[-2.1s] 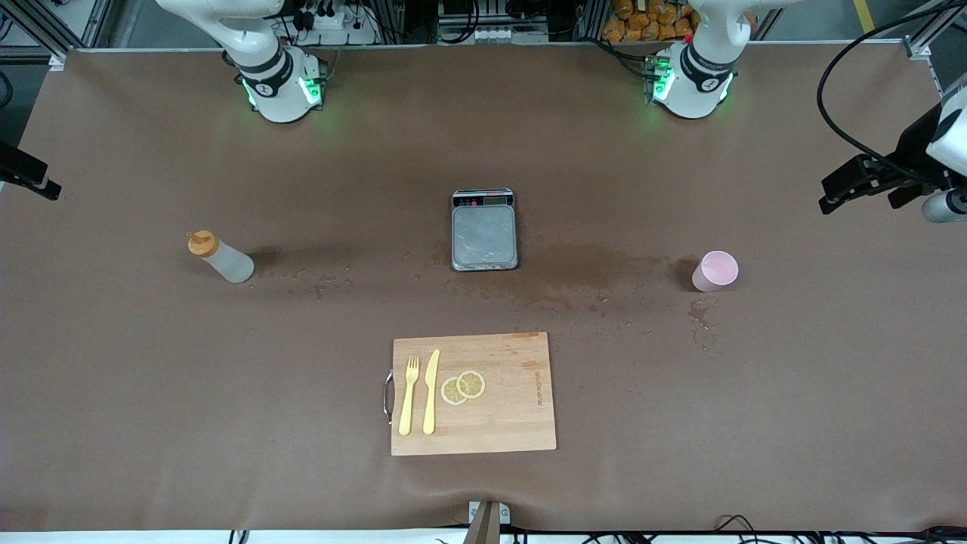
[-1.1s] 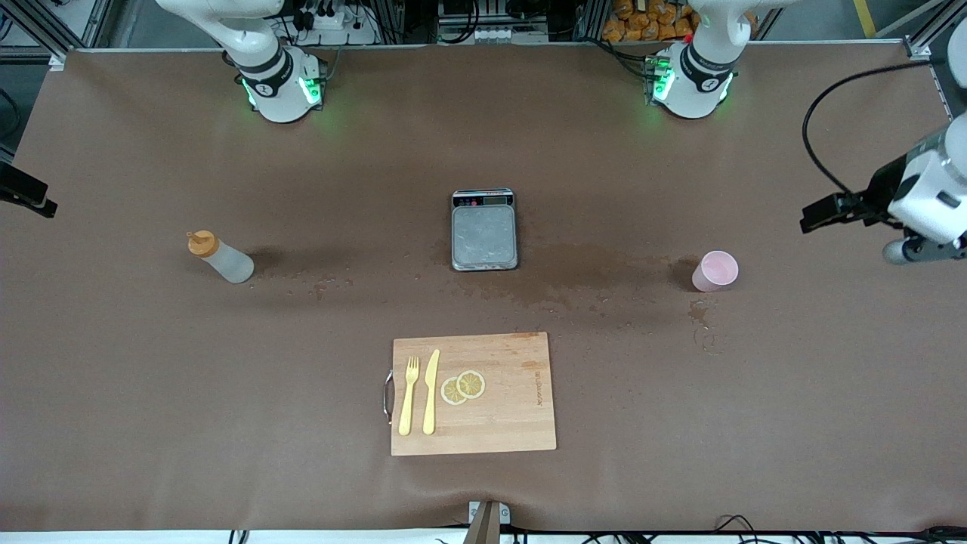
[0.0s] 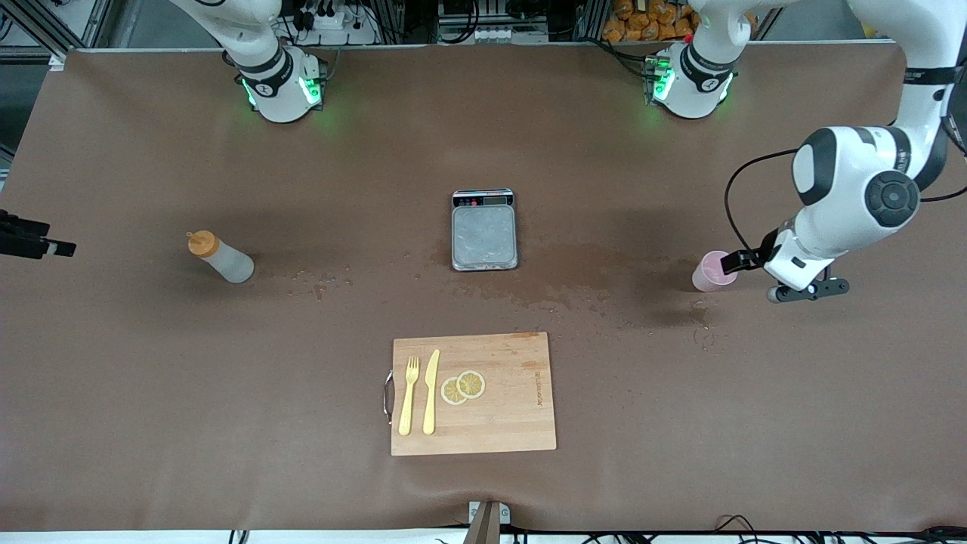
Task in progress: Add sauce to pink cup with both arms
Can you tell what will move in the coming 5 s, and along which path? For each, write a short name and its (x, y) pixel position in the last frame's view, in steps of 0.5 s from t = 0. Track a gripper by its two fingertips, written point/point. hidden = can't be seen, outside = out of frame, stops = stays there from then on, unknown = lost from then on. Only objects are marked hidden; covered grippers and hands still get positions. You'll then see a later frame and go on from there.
pink cup: (715, 270) (714, 271) (714, 272) (687, 265) (622, 247) (557, 228) (509, 218) (495, 224) (483, 228) stops
sauce bottle with orange cap: (222, 257) (222, 257) (222, 257) (222, 257) (222, 257) (222, 257) (223, 257) (226, 258) (228, 259) (226, 262) (239, 267)
robot's left gripper: (726, 270)/(767, 265) (714, 269)/(753, 263) (716, 271)/(743, 266) (718, 271)/(719, 271) (664, 258)/(666, 257) (566, 217)/(568, 216) (516, 212)/(517, 211) (499, 215)/(500, 215) (496, 219)/(498, 218) (489, 240)/(513, 227) (540, 260)/(576, 234)
robot's right gripper: (50, 231)/(74, 250) (91, 238)/(100, 266) (145, 249)/(150, 282) (176, 253)/(180, 286) (184, 244)/(191, 280) (201, 246)/(208, 280) (216, 249)/(223, 282) (225, 252)/(230, 272) (226, 254)/(229, 268) (223, 258)/(227, 272) (235, 261)/(243, 278)

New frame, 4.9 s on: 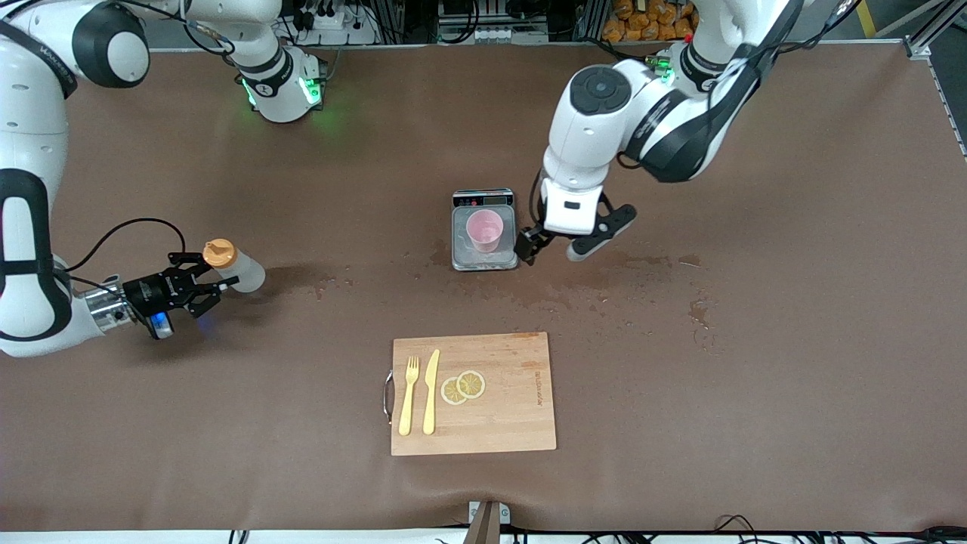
sauce bottle with orange cap: (236, 266) (253, 270) (312, 260) (357, 251) (378, 240) (381, 231) (382, 223) (382, 216) (382, 217) (380, 224) (337, 235)
robot's left gripper: (529, 259)/(564, 234) (612, 285)/(652, 259) (697, 299)/(743, 277) (743, 300)/(793, 283) (745, 295)/(796, 279) (769, 280)/(824, 268) (788, 270)/(846, 260) (810, 251)/(869, 241) (812, 244)/(872, 234) stops
robot's right gripper: (231, 260)/(238, 277) (247, 263)/(255, 281) (301, 251)/(309, 270) (340, 242)/(345, 261) (362, 230)/(364, 249) (375, 218)/(376, 237) (373, 206)/(373, 225) (359, 200)/(358, 221) (361, 205)/(360, 221) (362, 213)/(362, 229) (311, 229)/(315, 244)

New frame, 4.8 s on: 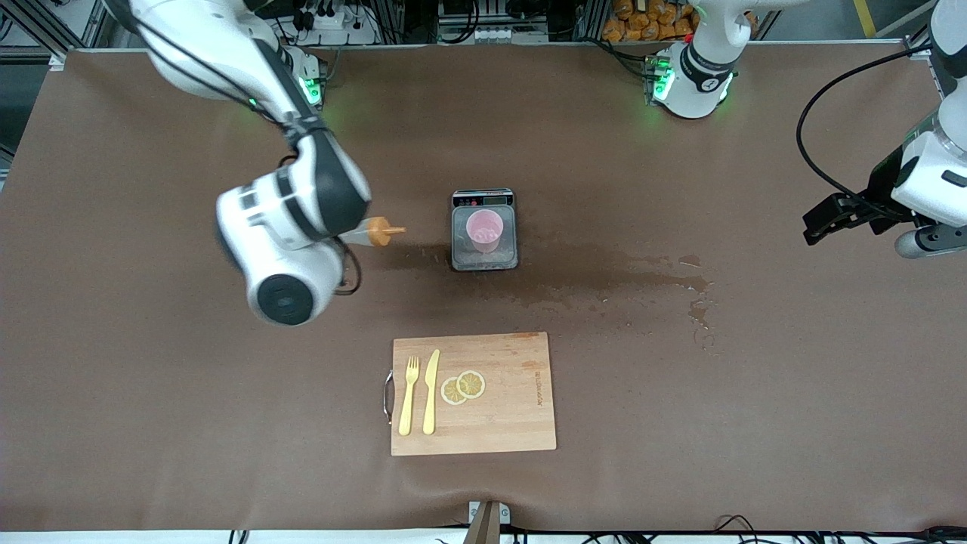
sauce bottle with orange cap: (360, 233) (293, 238) (237, 244) (214, 253) (218, 259) (222, 266) (217, 271) stops
robot's right gripper: (336, 226)/(339, 241) (273, 232)/(280, 247) (220, 238)/(231, 253) (206, 252)/(216, 265) (211, 260)/(218, 271) (212, 264)/(218, 278) (210, 260)/(218, 281) (179, 267)/(189, 297) (141, 281)/(149, 316) (115, 280)/(132, 314) (101, 268)/(132, 299)

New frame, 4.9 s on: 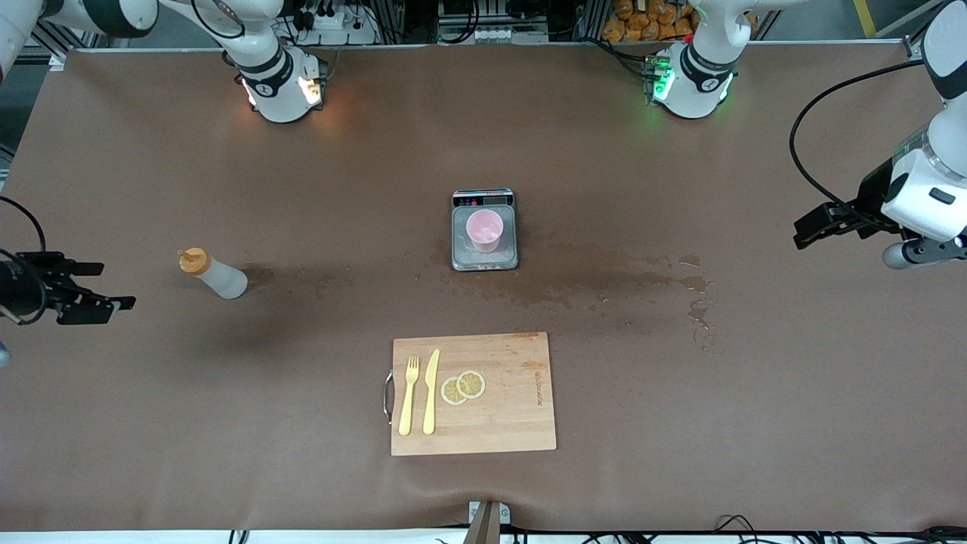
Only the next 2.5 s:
robot's left gripper: (799, 244)/(856, 234) (797, 245)/(853, 235) (797, 246)/(853, 236) (801, 246)/(857, 235) (826, 226)/(886, 215) (829, 210)/(891, 200)
robot's right gripper: (103, 270)/(132, 301) (95, 260)/(133, 279) (54, 214)/(106, 220) (48, 217)/(103, 219) (33, 218)/(92, 222) (13, 222)/(75, 227)

